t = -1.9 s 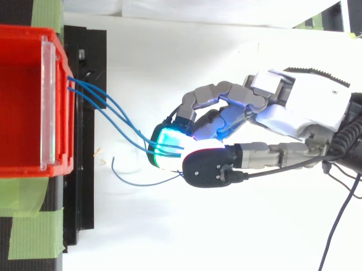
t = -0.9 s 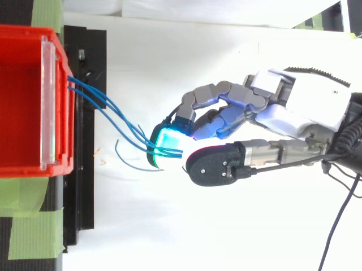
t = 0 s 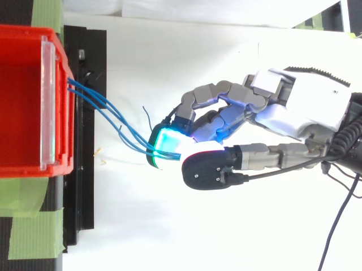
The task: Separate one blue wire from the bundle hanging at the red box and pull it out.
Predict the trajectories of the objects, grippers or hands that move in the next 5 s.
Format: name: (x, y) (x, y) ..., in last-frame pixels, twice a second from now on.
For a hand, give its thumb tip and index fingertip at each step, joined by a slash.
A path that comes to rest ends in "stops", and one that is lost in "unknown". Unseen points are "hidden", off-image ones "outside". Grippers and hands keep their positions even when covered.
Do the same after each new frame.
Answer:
blue wire bundle: (150, 142) (151, 143) (152, 144) (159, 144) (162, 144) (163, 144) (164, 144) (162, 143) (161, 144) (160, 145) (163, 142)
robot hand: (182, 164)/(166, 164) (182, 169)/(165, 164) (183, 173)/(165, 164) (184, 178)/(167, 165) (185, 174)/(169, 167) (184, 173)/(171, 168) (184, 178)/(171, 168) (184, 186)/(171, 168) (187, 185)/(171, 168) (186, 168)/(172, 169) (183, 167)/(173, 170)

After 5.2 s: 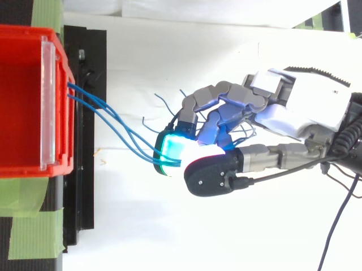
blue wire bundle: (165, 141) (164, 151) (162, 153) (162, 152) (164, 151) stops
robot hand: (183, 172)/(174, 171) (187, 198)/(173, 172) (188, 196)/(172, 170) (186, 180)/(171, 169) (184, 177)/(171, 169) (184, 179)/(171, 169) (184, 178)/(171, 168) (183, 176)/(170, 168) (183, 174)/(170, 168) (183, 179)/(169, 166) (183, 181)/(168, 166)

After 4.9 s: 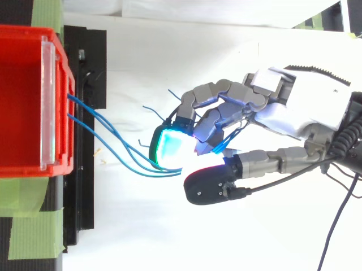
robot hand: (183, 181)/(168, 165) (183, 178)/(169, 166) (182, 176)/(169, 166) (183, 176)/(170, 167) (183, 177)/(171, 167) (183, 178)/(173, 168) (189, 195)/(173, 168) (186, 168)/(173, 168) (185, 173)/(173, 167) (185, 178)/(172, 167) (184, 181)/(172, 167)

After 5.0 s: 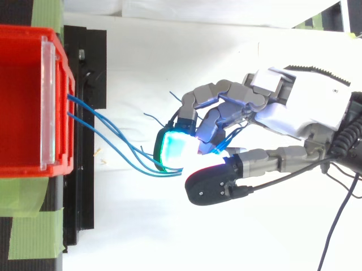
blue wire bundle: (162, 148) (161, 149) (156, 147) (156, 145) (157, 146) (157, 145) (157, 145) (155, 142) (151, 129) (154, 126) (157, 123)
robot hand: (184, 181)/(172, 167) (184, 181)/(172, 168) (187, 183)/(173, 168) (187, 177)/(173, 168) (185, 172)/(174, 168) (185, 169)/(174, 168) (185, 169)/(174, 168) (181, 164)/(169, 164) (165, 140)/(155, 138) (167, 153)/(155, 135) (168, 166)/(155, 133)

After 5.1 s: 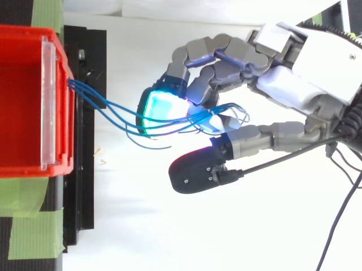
blue wire bundle: (157, 122) (158, 124) (158, 123) (159, 122) (157, 123) (158, 125) (160, 125) (162, 126) stops
robot hand: (168, 169)/(155, 132) (166, 149)/(155, 133) (164, 140)/(156, 134) (163, 145)/(156, 132) (165, 157)/(154, 131) (167, 153)/(153, 131) (168, 148)/(154, 132) (169, 152)/(154, 132) (170, 155)/(154, 132) (165, 148)/(154, 132) (166, 163)/(154, 132)

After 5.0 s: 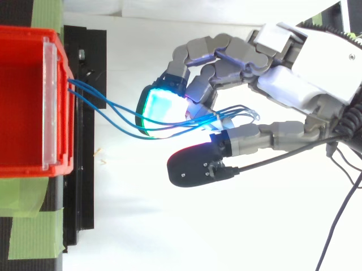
robot hand: (166, 163)/(154, 132) (168, 147)/(154, 132) (165, 147)/(155, 134) (163, 149)/(155, 136) (163, 155)/(153, 136) (163, 162)/(152, 135) (163, 156)/(151, 135) (163, 150)/(151, 135) (164, 149)/(152, 135) (164, 155)/(153, 136) (165, 160)/(154, 136)

